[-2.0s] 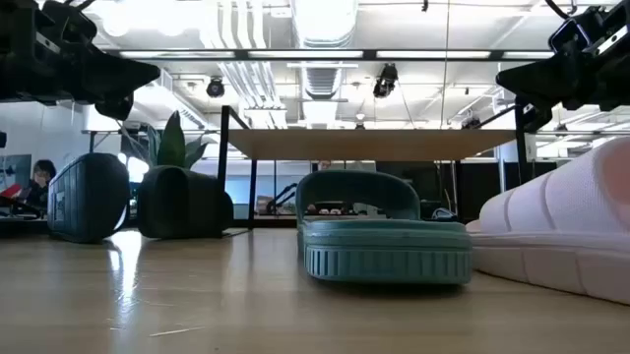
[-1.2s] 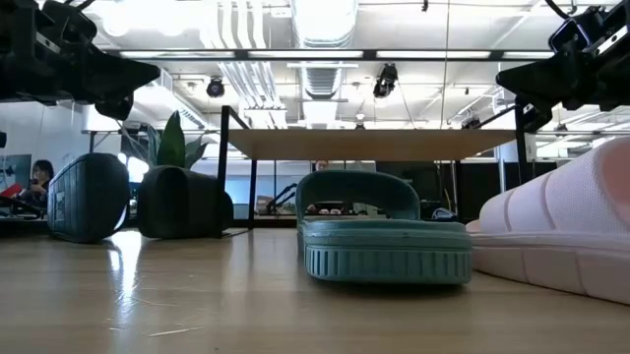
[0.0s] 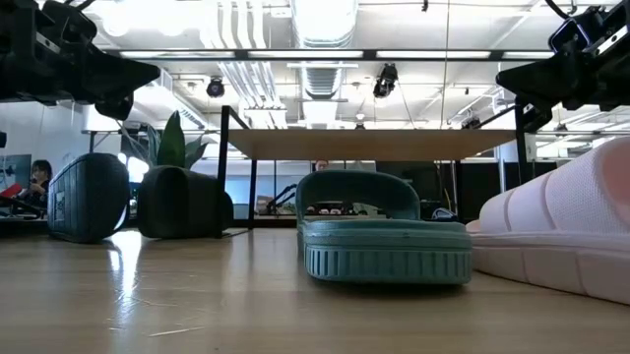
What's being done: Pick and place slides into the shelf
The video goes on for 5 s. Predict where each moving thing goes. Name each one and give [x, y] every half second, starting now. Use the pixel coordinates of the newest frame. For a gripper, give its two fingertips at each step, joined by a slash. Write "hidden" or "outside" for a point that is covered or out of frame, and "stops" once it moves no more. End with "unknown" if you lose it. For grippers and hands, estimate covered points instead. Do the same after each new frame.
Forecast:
robot's left gripper: [155, 81]/[155, 81] [155, 81]/[155, 81] [156, 79]/[156, 79] [150, 23]/[150, 23] outside outside outside outside [148, 0]/[148, 0] [156, 14]/[156, 14] [159, 23]/[159, 23]
robot's right gripper: [497, 79]/[497, 79] [494, 64]/[494, 64] outside outside outside outside outside outside/[356, 12] [356, 43]/[370, 57] [374, 117]/[382, 113] [359, 168]/[369, 155]

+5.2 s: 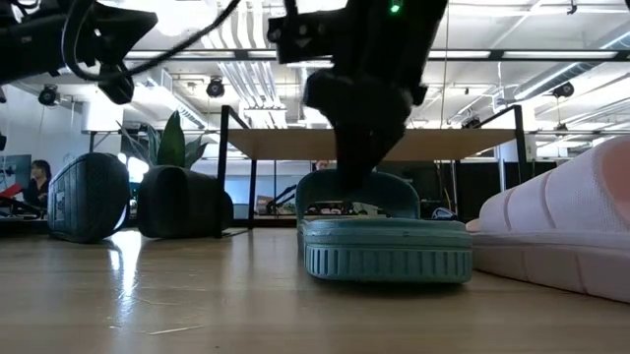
green slide sandal: [382, 230] [376, 219] [328, 119] [343, 41] [386, 64] [405, 106] [405, 118] stops
robot's left gripper: [160, 25]/[160, 25] [162, 28]/[162, 28] [164, 31]/[164, 31] [166, 35]/[166, 35] [166, 36]/[166, 36] [167, 44]/[167, 44] [167, 48]/[167, 48] [167, 50]/[167, 50] [161, 43]/[161, 43] outside [147, 19]/[147, 19]
robot's right gripper: [345, 191]/[353, 177] [340, 200]/[346, 190] [312, 124]/[313, 124] outside [377, 59]/[377, 58] [376, 108]/[376, 107] [386, 121]/[386, 121] [385, 119]/[384, 111] [373, 60]/[380, 59] outside/[336, 14] outside

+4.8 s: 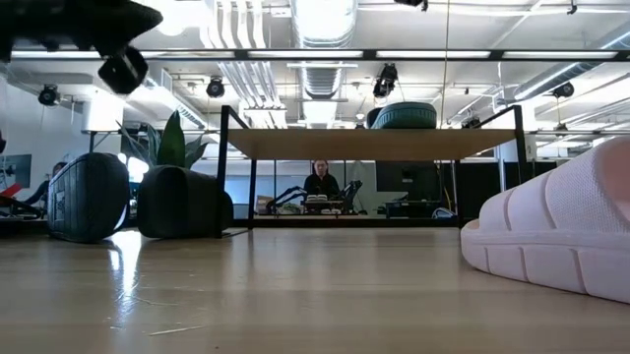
green slide sandal: hidden hidden hidden hidden hidden hidden hidden [162, 22] [234, 31] [303, 76] [314, 115]
robot's left gripper: [162, 21]/[162, 21] [113, 4]/[113, 4] outside outside outside outside outside outside [265, 9]/[265, 9] [317, 82]/[317, 82] [323, 110]/[323, 110]

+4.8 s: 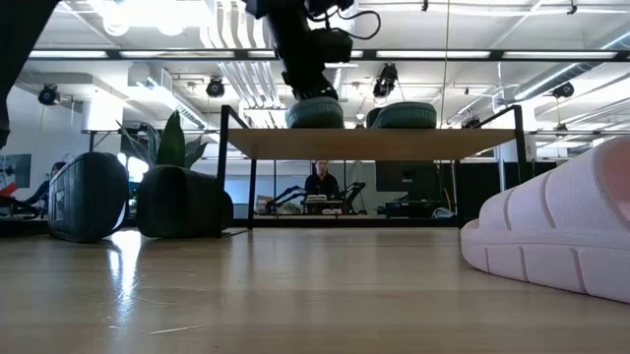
green slide sandal: [315, 115] [313, 115] [316, 113] [317, 112] [317, 112] [317, 112] [320, 112] [331, 112] stops
robot's left gripper: [318, 108]/[318, 108] [326, 111]/[329, 114] [323, 93]/[330, 99] [289, 63]/[294, 57] [267, 81]/[267, 81] [270, 117]/[270, 117] [289, 134]/[289, 134] [299, 137]/[299, 137] [287, 130]/[287, 130] [302, 95]/[302, 95] [318, 109]/[318, 109]
robot's right gripper: outside outside outside outside [438, 39]/[438, 39] [433, 98]/[433, 98] [432, 131]/[432, 131] [423, 131]/[423, 131] [432, 106]/[432, 106] [391, 94]/[391, 94] [404, 119]/[404, 119]

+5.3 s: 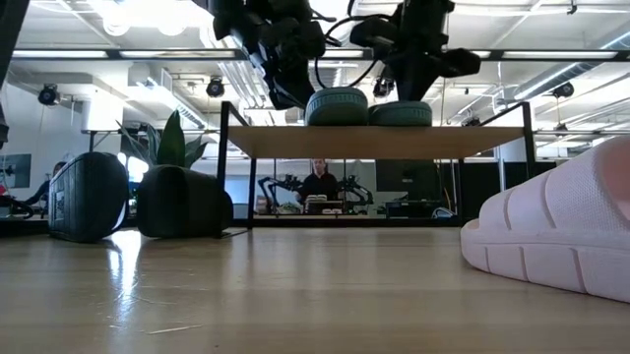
robot's left gripper: [323, 112]/[323, 112] [330, 110]/[330, 110] [341, 119]/[341, 119] [339, 116]/[339, 116] [320, 83]/[320, 83] [296, 126]/[296, 126] [301, 130]/[301, 130] [309, 122]/[309, 122] [305, 126]/[305, 126] [301, 131]/[301, 131] [301, 131]/[301, 131]
robot's right gripper: [407, 115]/[407, 115] [410, 106]/[410, 106] [418, 91]/[418, 91] [416, 91]/[416, 91] [414, 90]/[414, 90] [375, 90]/[375, 90] [356, 105]/[356, 105] [360, 105]/[360, 105] [361, 89]/[361, 89] [381, 94]/[381, 94] [414, 112]/[414, 112]

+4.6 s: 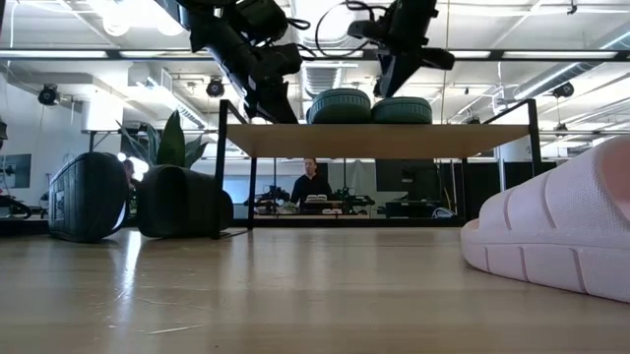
green slide sandal: [402, 113] [405, 113] [408, 114] stops
robot's left gripper: [301, 131]/[301, 131] [301, 131]/[301, 131] [309, 135]/[309, 135] [308, 137]/[308, 137] [308, 137]/[308, 137] [309, 138]/[309, 138] [310, 137]/[310, 137] [303, 130]/[303, 130] [250, 99]/[250, 99] [210, 92]/[210, 92] [189, 89]/[189, 89]
robot's right gripper: [385, 100]/[385, 100] [414, 111]/[414, 111] [421, 78]/[422, 78] [395, 112]/[395, 112] [382, 136]/[382, 136] [386, 129]/[386, 129] [429, 116]/[429, 116] [451, 101]/[451, 101] [485, 57]/[485, 57] outside/[628, 8] outside

